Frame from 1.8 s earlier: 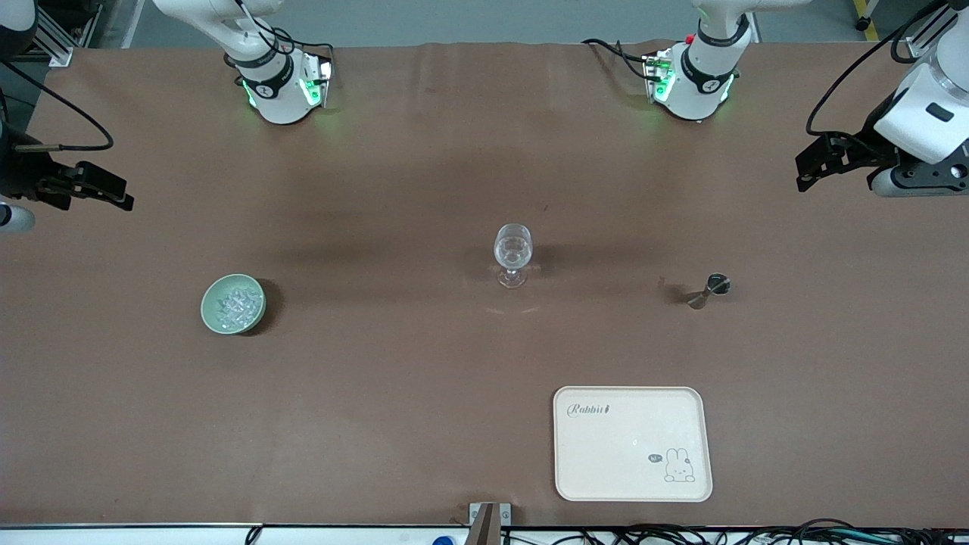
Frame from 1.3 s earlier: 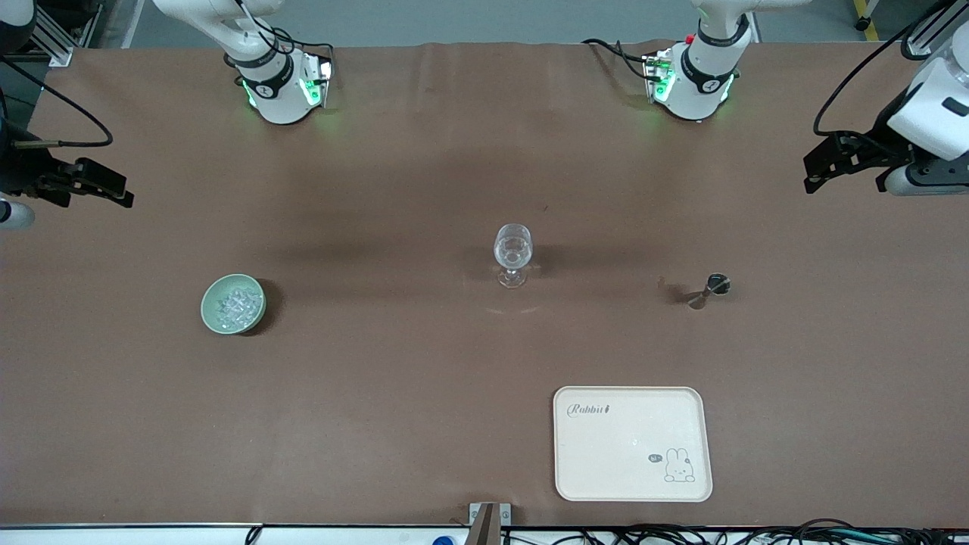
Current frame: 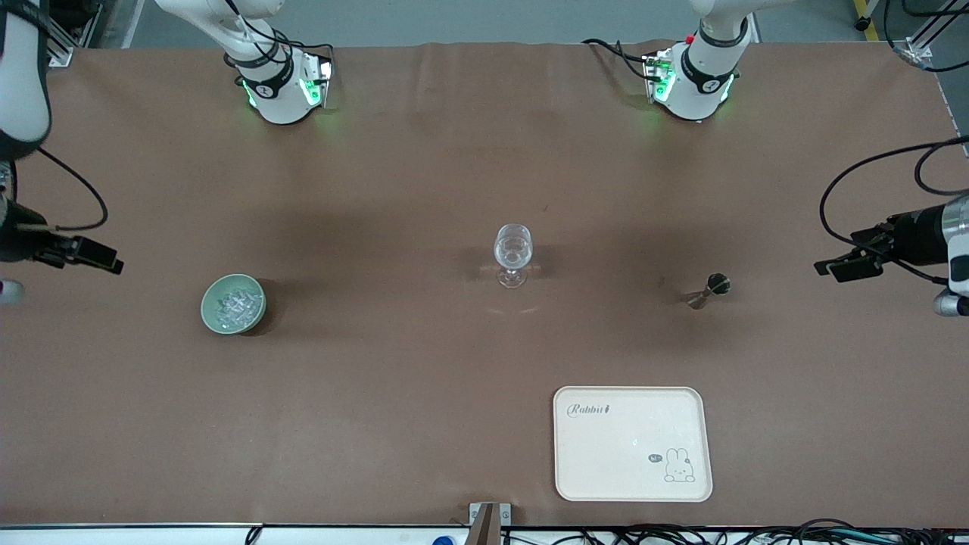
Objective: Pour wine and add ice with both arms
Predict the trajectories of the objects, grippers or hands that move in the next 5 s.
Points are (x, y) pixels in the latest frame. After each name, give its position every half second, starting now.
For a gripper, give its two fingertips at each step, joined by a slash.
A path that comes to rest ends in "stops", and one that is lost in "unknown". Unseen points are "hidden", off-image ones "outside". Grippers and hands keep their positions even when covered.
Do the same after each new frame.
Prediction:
clear ice cube: (239, 304) (239, 304) (239, 304) (239, 304) (239, 304) (239, 304) (239, 304) (213, 300) (181, 294) (143, 276) (125, 243)
robot's left gripper: (818, 269)/(851, 241) (811, 293)/(826, 259) (780, 308)/(787, 272) (758, 317)/(760, 280) (741, 315)/(744, 281) (724, 315)/(728, 282) (713, 310)/(717, 279) (706, 307)/(710, 281) (704, 305)/(708, 281) (700, 302)/(703, 283) (699, 298)/(702, 285)
robot's right gripper: (66, 263)/(118, 269) (125, 292)/(171, 296) (170, 304)/(211, 306) (200, 310)/(236, 311) (213, 308)/(242, 308) (222, 306)/(241, 307) (226, 306)/(239, 307) (217, 306)/(231, 307) (169, 292)/(185, 293) (133, 275)/(151, 275) (108, 226)/(127, 227)

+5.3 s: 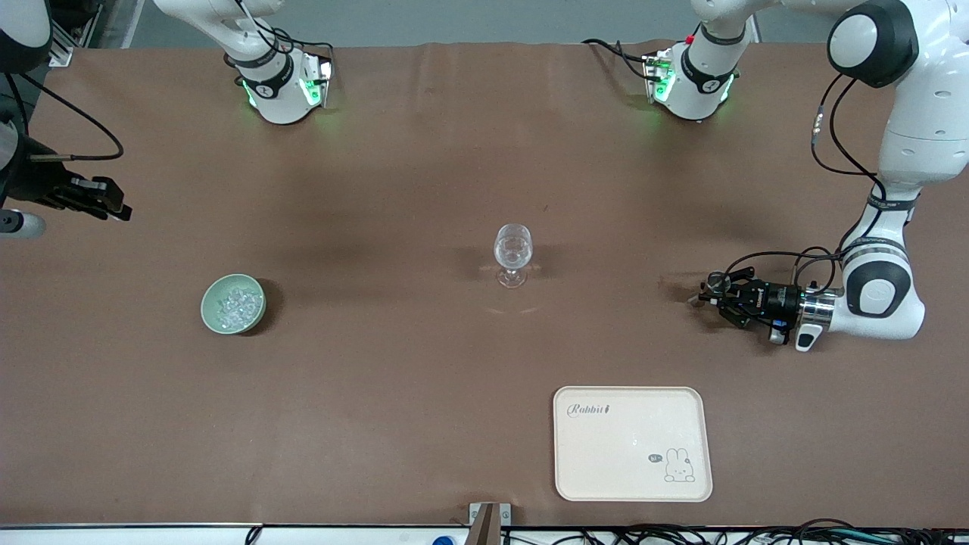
steel jigger: (707, 291) (696, 291) (666, 289) (633, 286) (601, 280) (573, 264) (550, 255) (544, 244) (538, 235) stops
clear ice cube: (115, 218) (100, 221) (91, 220) (92, 218) (93, 216) (94, 216) (96, 217) (107, 220) stops
robot's left gripper: (699, 295)/(701, 287) (690, 296)/(692, 287) (658, 295)/(660, 286) (631, 296)/(634, 286) (593, 287)/(596, 277) (567, 273)/(571, 263) (548, 264)/(551, 254) (538, 251)/(542, 241) stops
robot's right gripper: (109, 214)/(128, 215) (95, 217)/(114, 218) (86, 216)/(105, 216) (87, 214)/(107, 215) (88, 214)/(108, 214) (89, 214)/(109, 214) (90, 214)/(110, 214) (105, 214)/(124, 215) stops

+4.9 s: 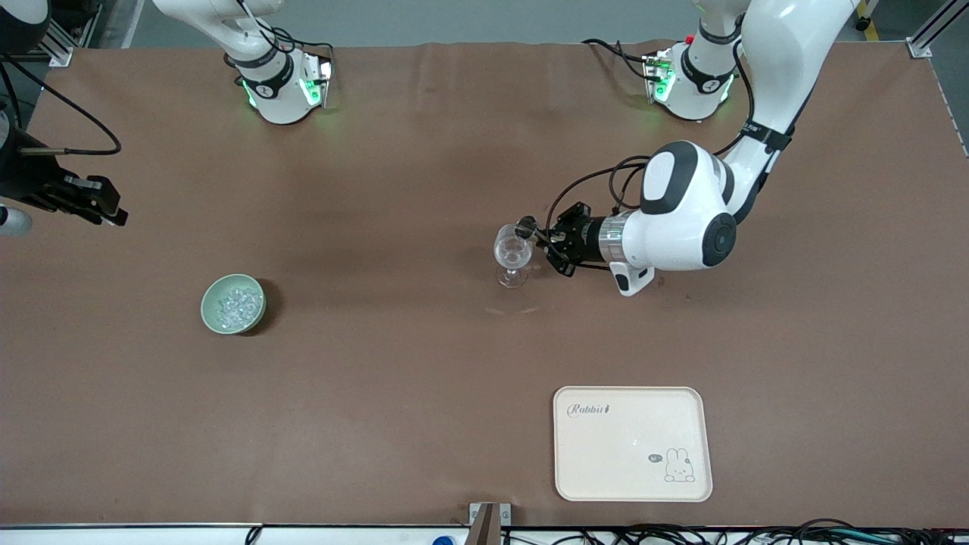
steel jigger: (536, 233) (536, 234) (531, 231) (560, 269) (604, 334) (653, 378) (682, 404) (682, 417) (676, 419) stops
clear ice cube: (109, 223) (109, 223) (108, 223) (120, 223) (185, 242) (300, 264) (417, 263) (469, 259) hidden hidden hidden
robot's left gripper: (539, 244)/(542, 234) (540, 244)/(543, 234) (531, 243)/(534, 233) (559, 272)/(561, 261) (601, 349)/(600, 338) (650, 387)/(647, 376) (682, 418)/(678, 407) (680, 428)/(675, 418) (673, 428)/(669, 419) (670, 427)/(665, 417) (679, 436)/(662, 405)
robot's right gripper: (103, 219)/(123, 220) (103, 219)/(123, 220) (102, 219)/(122, 220) (103, 219)/(123, 220) (176, 233)/(195, 237) (292, 261)/(309, 267) (405, 256)/(422, 261) (480, 247)/(496, 252) (503, 230)/(518, 234) (499, 239)/(514, 244) (501, 239)/(516, 243)

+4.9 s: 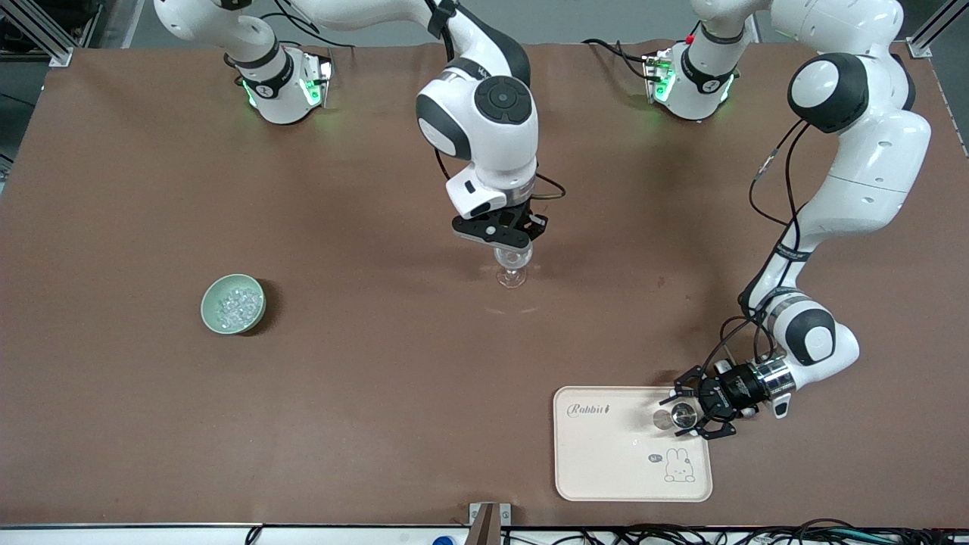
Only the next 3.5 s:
robot's left gripper: (676, 434)/(662, 408) (708, 441)/(687, 399) (736, 414)/(729, 371) (761, 381)/(773, 340) (764, 339)/(802, 310) (793, 284)/(853, 274) (823, 210)/(891, 207) (814, 169)/(881, 166)
robot's right gripper: (501, 239)/(516, 243) (503, 234)/(523, 239) (489, 240)/(515, 246) (310, 255)/(359, 267) (99, 231)/(160, 242) outside/(50, 220) outside/(65, 190) (11, 174)/(76, 179)

